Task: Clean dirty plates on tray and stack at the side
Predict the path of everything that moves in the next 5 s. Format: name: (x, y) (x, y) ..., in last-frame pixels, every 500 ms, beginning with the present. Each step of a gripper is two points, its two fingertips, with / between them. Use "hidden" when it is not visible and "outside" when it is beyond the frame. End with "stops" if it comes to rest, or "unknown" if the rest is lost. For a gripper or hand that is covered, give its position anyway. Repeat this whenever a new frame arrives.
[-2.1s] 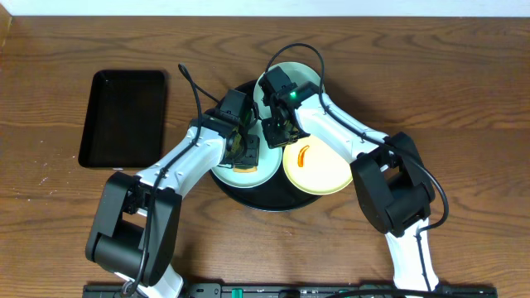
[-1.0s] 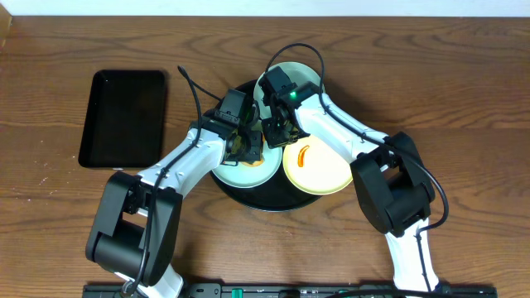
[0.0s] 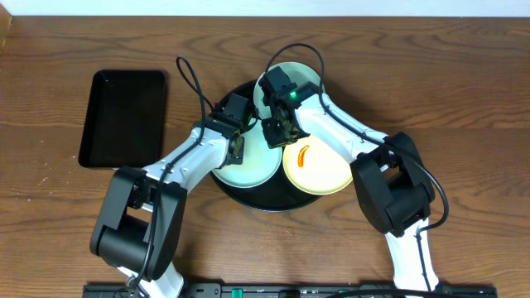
yellow plate with sauce: (320, 161) (320, 161) (320, 161) (320, 161) (319, 161) (319, 161) (319, 161) (311, 168) stops
orange sponge: (234, 150) (237, 147) (242, 147) (235, 147) (230, 145) (237, 155) (235, 162) (229, 156) (235, 146) stops
robot's left gripper: (221, 155)/(223, 155) (232, 147)/(233, 147) (245, 144)/(247, 144) (223, 150)/(225, 150) (216, 146)/(218, 145) (240, 155)/(242, 155) (235, 162)/(236, 162) (207, 162)/(208, 162) (225, 147)/(227, 147) (243, 141)/(245, 141) (227, 146)/(229, 146)

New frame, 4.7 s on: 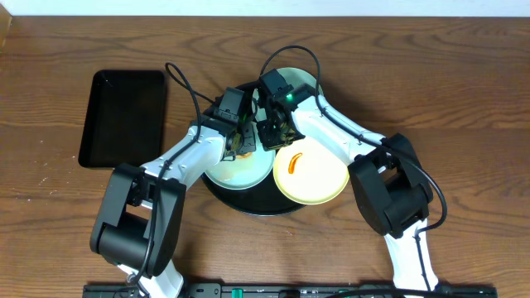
light green plate: (238, 155) (238, 154) (239, 153) (240, 152) (241, 144) (243, 142) (244, 142) (244, 142) (243, 142) (242, 146) (239, 146)
light green plate: (288, 100) (289, 100) (289, 100) (289, 100) (291, 101) (291, 102) (291, 102) (292, 102) (292, 100) (300, 106) (306, 112)
yellow plate with sauce: (311, 169) (310, 169) (310, 170) (311, 170) (313, 169) (314, 169) (314, 169) (314, 169) (314, 169) (311, 177) (309, 183)
orange sponge: (243, 145) (235, 146) (230, 147) hidden hidden hidden hidden hidden hidden hidden hidden
robot's left gripper: (243, 144)/(244, 143) (215, 146)/(216, 146) (194, 138)/(196, 138) (218, 133)/(220, 132) (185, 134)/(186, 134) (181, 138)/(183, 137) stops
robot's right gripper: (273, 142)/(273, 142) (273, 142)/(273, 142) (273, 142)/(273, 142) (273, 142)/(273, 142) (275, 135)/(275, 135) (275, 113)/(275, 113) (277, 115)/(288, 110) (269, 134)/(285, 127) (269, 134)/(281, 127) (274, 130)/(274, 130) (268, 125)/(268, 125)

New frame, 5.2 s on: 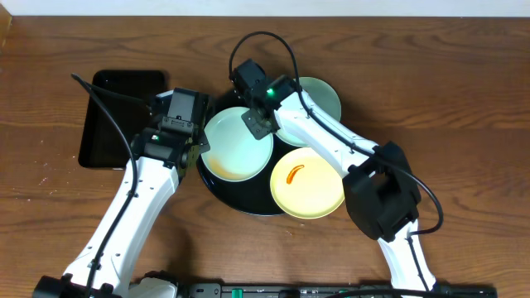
light green plate: (237, 144) (252, 118) (267, 101) (264, 104) (259, 113) (255, 120) (255, 120) (254, 116) (253, 106) (253, 95) (250, 90)
robot's right gripper: (267, 120)/(267, 120) (279, 91)/(279, 91) (288, 69)/(288, 69) (279, 71)/(279, 71) (271, 87)/(284, 78) (290, 104)/(306, 96) (282, 119)/(296, 113) (282, 120)/(288, 118) (285, 112)/(285, 112) (284, 73)/(284, 73) (275, 66)/(275, 66)

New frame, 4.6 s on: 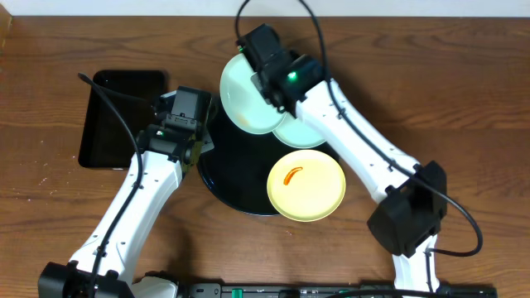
light green plate: (253, 93) (249, 90) (245, 87) (242, 84) (282, 89) (339, 79) (391, 98) (385, 105) (381, 112) stops
robot's right gripper: (281, 69)/(281, 69) (275, 65)/(275, 65) (271, 63)/(271, 63) (272, 64)/(272, 64) (320, 73)/(320, 73) (384, 79)/(384, 79) (429, 105)/(429, 105) (418, 117)/(426, 120) (361, 87)/(393, 94) (321, 102)/(351, 108) (319, 131)/(343, 146)

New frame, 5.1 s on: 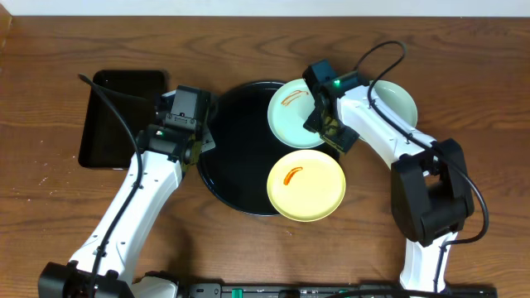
light green plate: (304, 113) (304, 113) (301, 113) (291, 113) (268, 116) (249, 129) (245, 140) (245, 144) (247, 143) stops
orange sponge: hidden hidden hidden hidden hidden hidden (229, 128) (239, 132) (248, 139) (244, 145) (237, 142)
robot's left gripper: (189, 138)/(192, 136) (189, 138)/(192, 136) (189, 138)/(192, 137) (189, 138)/(193, 137) (189, 138)/(193, 137) (197, 131)/(200, 129) (219, 130)/(222, 129) (234, 128)/(236, 128) (248, 139)/(250, 139) (246, 145)/(248, 145) (223, 145)/(225, 145)
robot's right gripper: (318, 130)/(341, 146) (317, 133)/(331, 145) (310, 138)/(316, 143) (310, 140)/(313, 142) (298, 124)/(298, 124) (280, 125)/(280, 125) (279, 131)/(279, 131) (278, 139)/(278, 139) (280, 138)/(280, 138) stops

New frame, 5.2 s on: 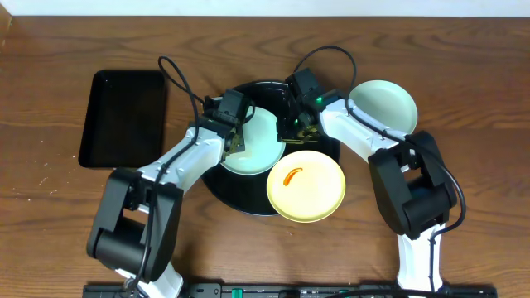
light green plate: (381, 113) (381, 113) (381, 113) (381, 113) (381, 113) (381, 113) (381, 113) (381, 113) (356, 116) (252, 129) (267, 119)
light green plate: (249, 141) (249, 141) (249, 141) (249, 141) (249, 141) (249, 141) (250, 141) (251, 142) (244, 138) (252, 129) (267, 119)
orange sponge: (234, 140) (243, 135) (238, 135) (233, 134) (229, 134) (232, 132) (249, 143) (230, 151) (222, 144) hidden hidden
robot's left gripper: (223, 143)/(225, 142) (241, 134)/(243, 133) (254, 134)/(256, 134) (236, 134)/(238, 133) (222, 137)/(223, 136) (229, 133)/(231, 132) (250, 145)/(251, 145) (226, 155)/(228, 155) (212, 145)/(213, 145) (192, 120)/(193, 120) (194, 134)/(195, 134)
robot's right gripper: (283, 137)/(283, 137) (283, 137)/(283, 137) (283, 137)/(283, 137) (283, 137)/(283, 137) (283, 137)/(283, 137) (283, 137)/(283, 137) (283, 138)/(283, 138) (284, 138)/(284, 138) (277, 139)/(277, 139) (284, 114)/(284, 114) (300, 78)/(300, 78)

